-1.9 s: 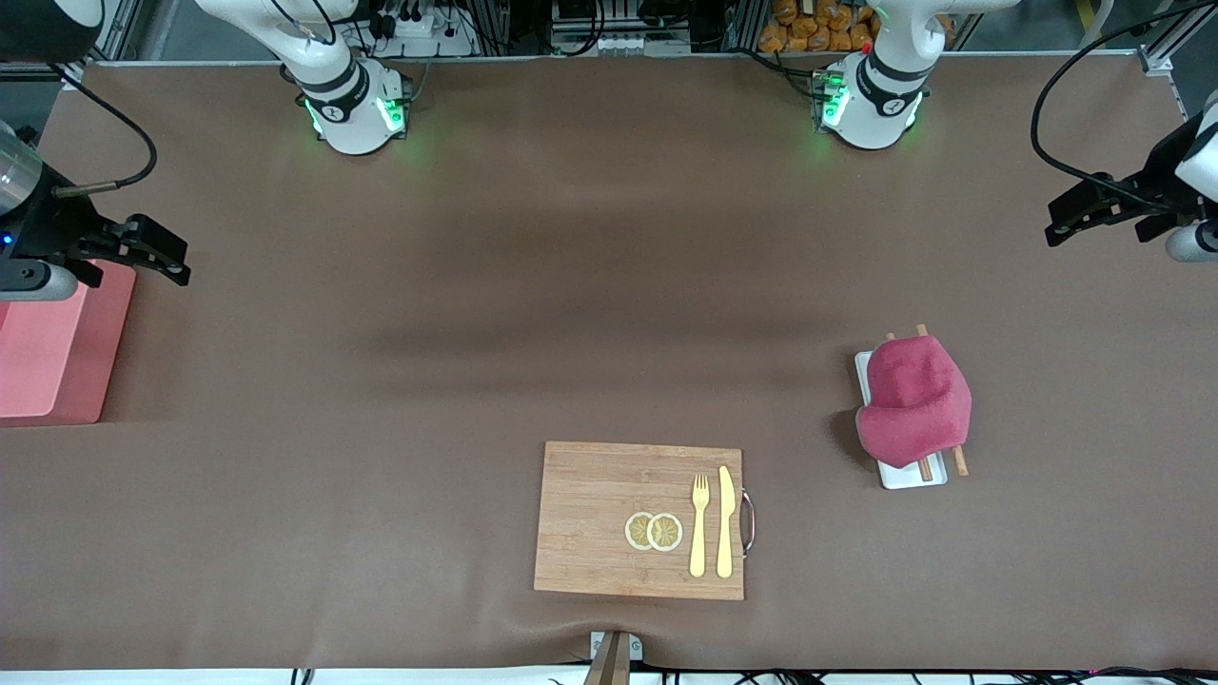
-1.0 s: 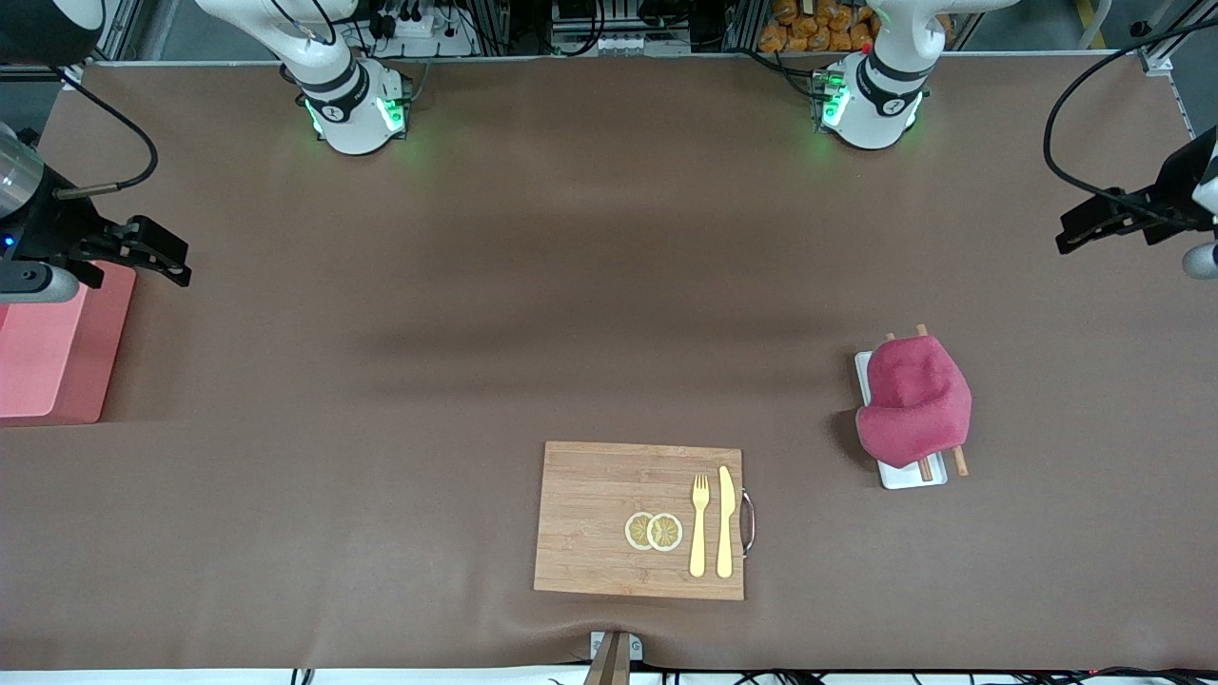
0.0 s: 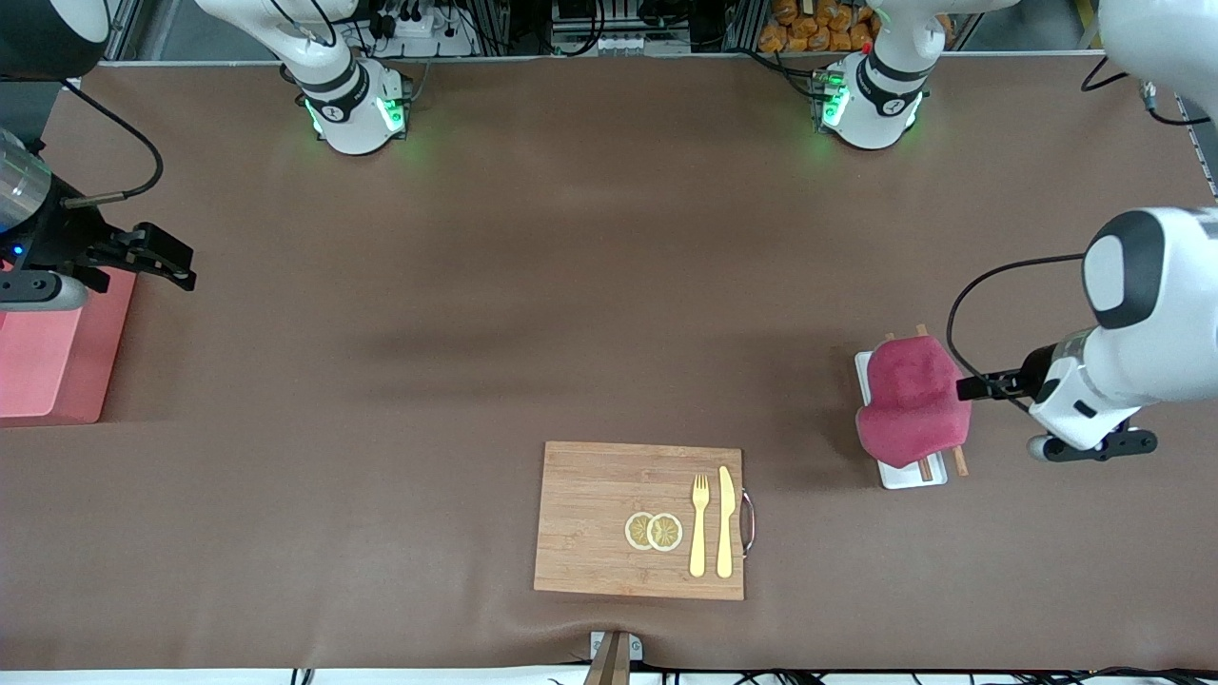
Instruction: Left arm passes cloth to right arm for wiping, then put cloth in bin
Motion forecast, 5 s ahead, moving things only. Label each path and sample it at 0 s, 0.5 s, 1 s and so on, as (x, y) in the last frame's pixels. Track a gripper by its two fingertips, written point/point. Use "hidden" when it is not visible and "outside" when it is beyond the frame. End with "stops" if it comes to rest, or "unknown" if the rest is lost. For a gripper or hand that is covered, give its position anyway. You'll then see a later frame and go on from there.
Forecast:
pink cloth: (913, 400) (913, 400) (913, 400) (913, 400) (913, 400) (912, 401) (912, 401) (918, 408) (886, 405) (767, 373) (644, 349)
robot's left gripper: (962, 394)/(1023, 387) (936, 407)/(987, 401) (933, 406)/(975, 402) (931, 405)/(968, 402) (933, 404)/(956, 402) (940, 404)/(950, 403) (945, 404)/(946, 404) (947, 408)/(948, 408) (904, 394)/(905, 394) (772, 352)/(773, 352) (638, 325)/(639, 324)
robot's right gripper: (111, 285)/(190, 283) (106, 283)/(185, 282) (106, 283)/(185, 282) (107, 284)/(185, 283) (106, 284)/(184, 283) (106, 284)/(184, 283) (107, 284)/(185, 283) (139, 267)/(213, 276) (192, 244)/(252, 264) (299, 201)/(337, 248) (429, 229)/(459, 287)

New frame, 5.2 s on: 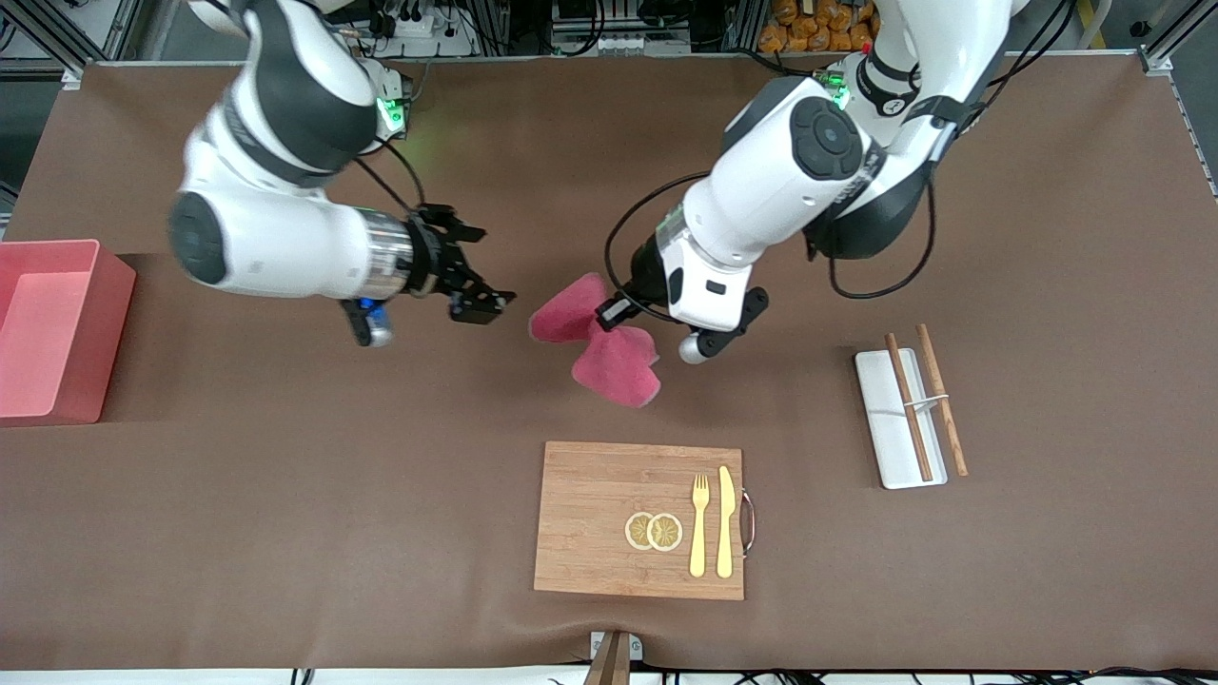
pink cloth: (599, 342) (571, 336) (574, 329) (557, 329) (532, 332) (506, 351) (457, 386) (333, 409) (194, 414) (210, 417) (323, 410)
robot's left gripper: (605, 323)/(606, 322) (549, 304)/(550, 303) (547, 303)/(547, 302) (547, 304)/(548, 303) (556, 325)/(581, 299) (738, 345)/(789, 309) (909, 346)/(970, 322) (961, 317)/(1038, 301) (1008, 279)/(1085, 269) (1005, 269)/(1082, 260) (1006, 269)/(1083, 260)
robot's right gripper: (480, 237)/(508, 294) (523, 274)/(541, 332) (533, 283)/(548, 336) (554, 300)/(556, 307) (530, 314)/(531, 317) (494, 331)/(496, 333) (456, 373)/(458, 374) (309, 402)/(311, 403) (166, 410)/(169, 410) (162, 420)/(165, 419) (318, 416)/(321, 416)

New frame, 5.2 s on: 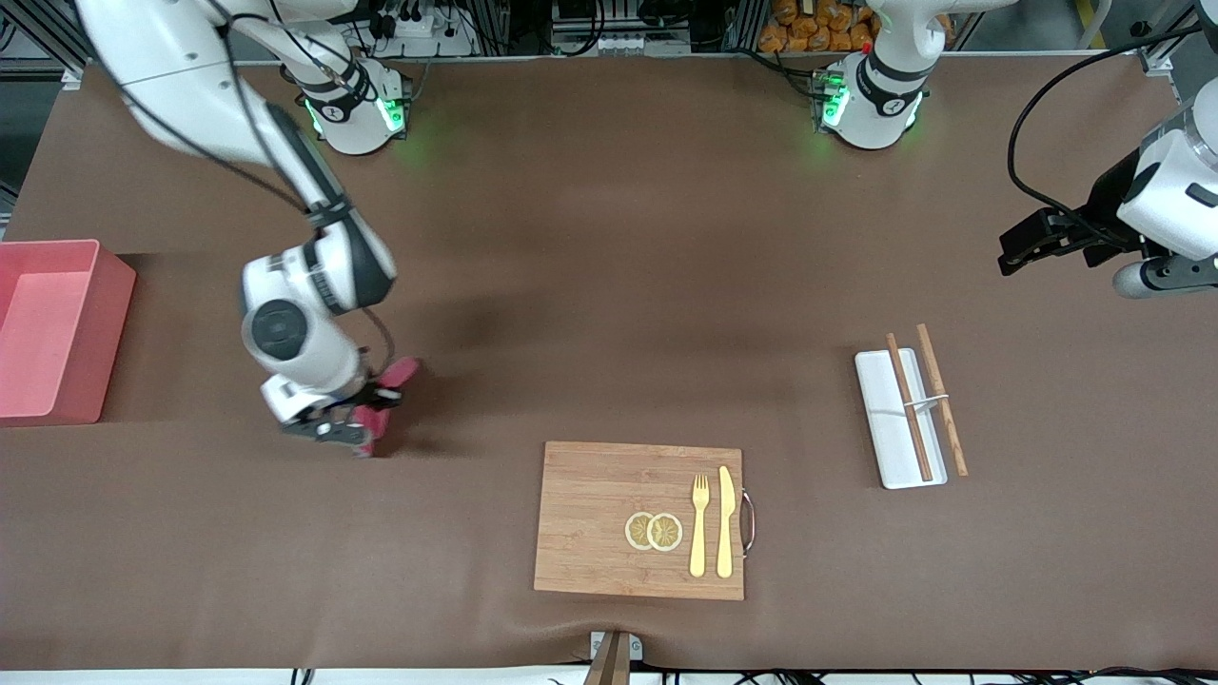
pink cloth: (381, 405) (405, 394) (256, 400) (72, 361) (2, 322) (17, 330) (40, 342) stops
robot's left gripper: (1006, 269)/(1083, 260) (1005, 269)/(1083, 260) (1006, 269)/(1084, 260) (1009, 269)/(1087, 261) (1009, 269)/(1087, 261) (1009, 269)/(1086, 261) (1009, 269)/(1086, 261) (1009, 269)/(1086, 261) (1021, 266)/(1099, 257) (1023, 257)/(1100, 248) (1017, 246)/(1094, 238)
robot's right gripper: (370, 405)/(373, 406) (400, 386)/(403, 386) (241, 403)/(244, 403) (33, 361)/(36, 360) outside (22, 340)/(28, 338) outside/(18, 327) outside (78, 340)/(149, 333) (158, 310)/(229, 311) (128, 253)/(203, 257)

